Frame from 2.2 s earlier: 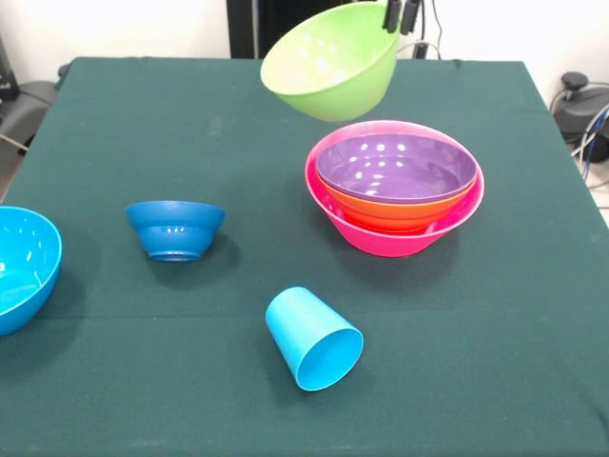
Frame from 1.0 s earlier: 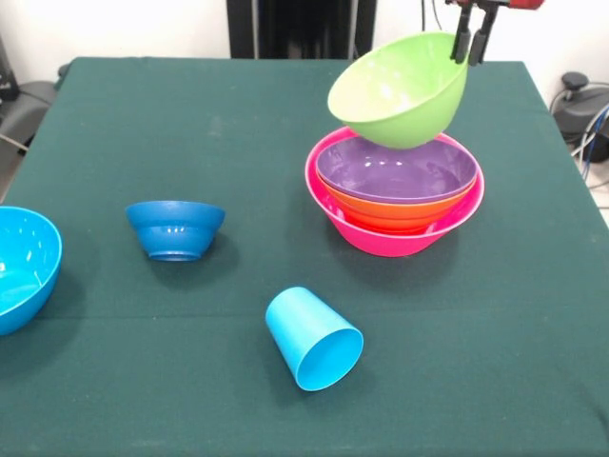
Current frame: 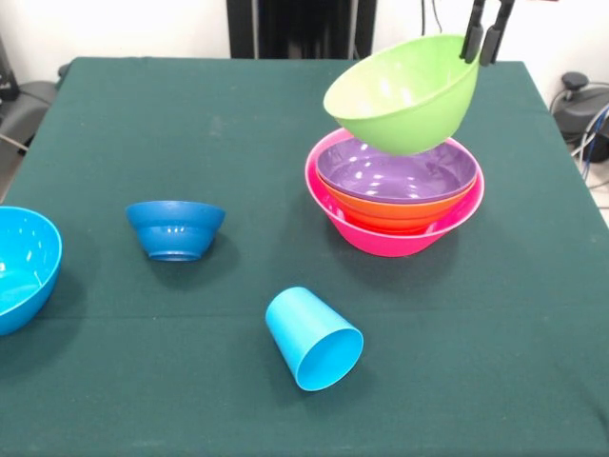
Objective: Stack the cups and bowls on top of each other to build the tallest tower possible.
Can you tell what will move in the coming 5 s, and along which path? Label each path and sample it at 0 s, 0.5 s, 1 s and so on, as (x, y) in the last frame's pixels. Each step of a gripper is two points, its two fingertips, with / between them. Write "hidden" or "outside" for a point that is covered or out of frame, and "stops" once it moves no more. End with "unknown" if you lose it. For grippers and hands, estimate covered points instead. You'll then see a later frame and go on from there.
light green bowl: (403, 94) (397, 73) (392, 47) (411, 54) (402, 86) (388, 93) (385, 102) (385, 113) (373, 133) (369, 136) (368, 135)
gripper: (481, 64)/(481, 64) (480, 40)/(480, 40) (485, 1)/(485, 1) (506, 14)/(506, 14) (489, 61)/(489, 61) (475, 69)/(475, 69) (474, 62)/(474, 62) (472, 88)/(472, 88) (458, 109)/(458, 109) (453, 113)/(453, 113) (453, 111)/(453, 111)

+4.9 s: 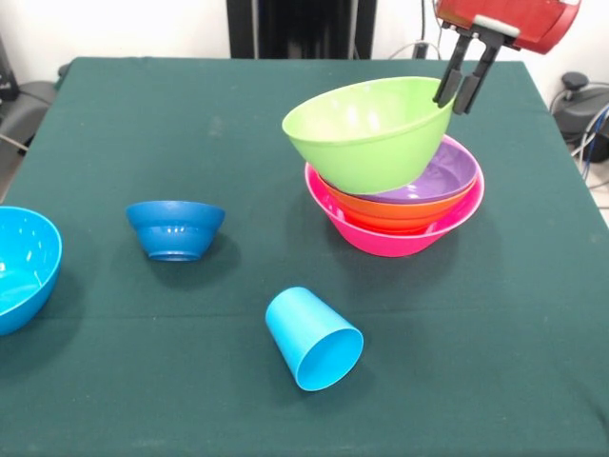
light green bowl: (368, 134) (366, 139) (374, 138) (361, 144) (340, 144) (332, 137) (343, 135) (378, 126) (388, 123) (386, 123) (389, 130)
gripper: (454, 111)/(454, 111) (451, 117)/(451, 117) (457, 116)/(457, 116) (448, 121)/(448, 121) (416, 128)/(416, 128) (407, 126)/(407, 126) (415, 123)/(415, 123) (456, 106)/(456, 106) (469, 100)/(469, 100) (462, 103)/(462, 103) (460, 103)/(460, 103)

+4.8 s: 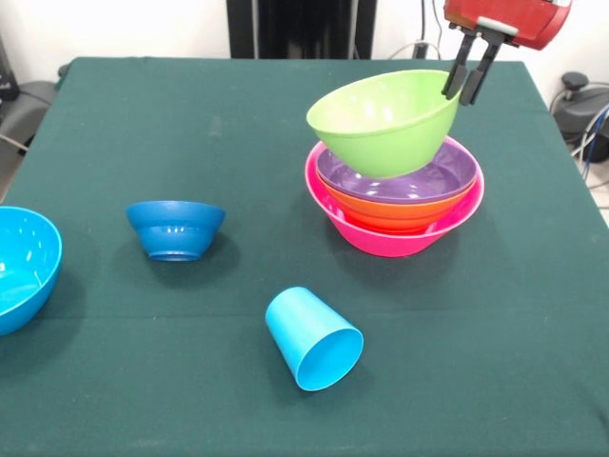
light green bowl: (383, 123) (397, 142) (396, 153) stops
gripper: (460, 103)/(460, 103) (480, 109)/(440, 96) (480, 110)/(440, 96) (481, 106)/(441, 92) (487, 72)/(442, 58) (409, 72)/(364, 57) (300, 44)/(259, 28) (296, 62)/(255, 47) (342, 104)/(301, 93) (297, 132)/(259, 121) (259, 145)/(222, 134)

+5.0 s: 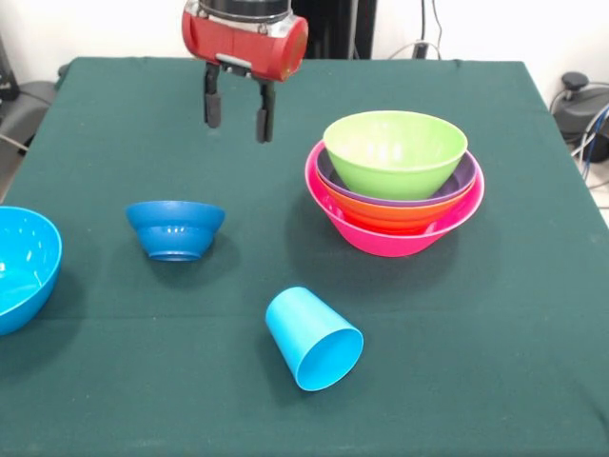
gripper: (258, 139)/(222, 128) (274, 164)/(237, 153) (267, 206)/(229, 198) (278, 232)/(237, 231) (287, 231)/(244, 231) (279, 200)/(232, 200) (239, 204)/(186, 202) (190, 245)/(137, 247) (182, 274)/(133, 280) (180, 250)/(131, 256) (153, 223)/(101, 227)

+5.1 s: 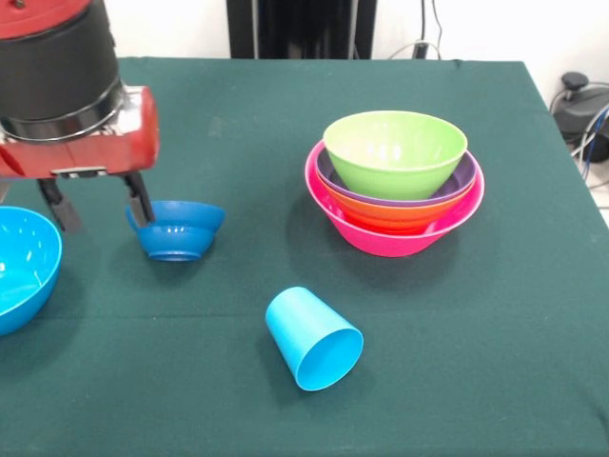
gripper: (145, 224)/(93, 228) (109, 231)/(54, 235) (106, 252)/(53, 258) (125, 272)/(76, 278) (128, 275)/(79, 281) (122, 272)/(72, 278) (103, 262)/(50, 267) (89, 261)/(37, 267) (47, 269)/outside (36, 277)/outside (76, 261)/(27, 269)

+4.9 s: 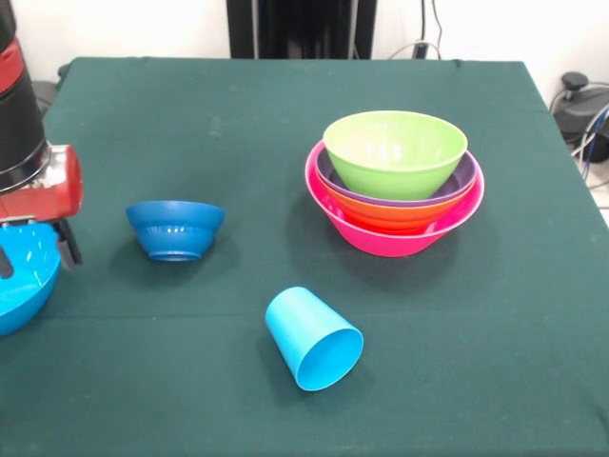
gripper: (76, 262)/(26, 269) (78, 251)/(27, 258) (86, 249)/(37, 257) (104, 246)/(57, 255) (114, 249)/(67, 258) (110, 257)/(63, 266) (110, 257)/(63, 266) (97, 255)/(50, 263) (83, 256)/(36, 263) (80, 269)/(32, 276) (82, 278)/(35, 285)

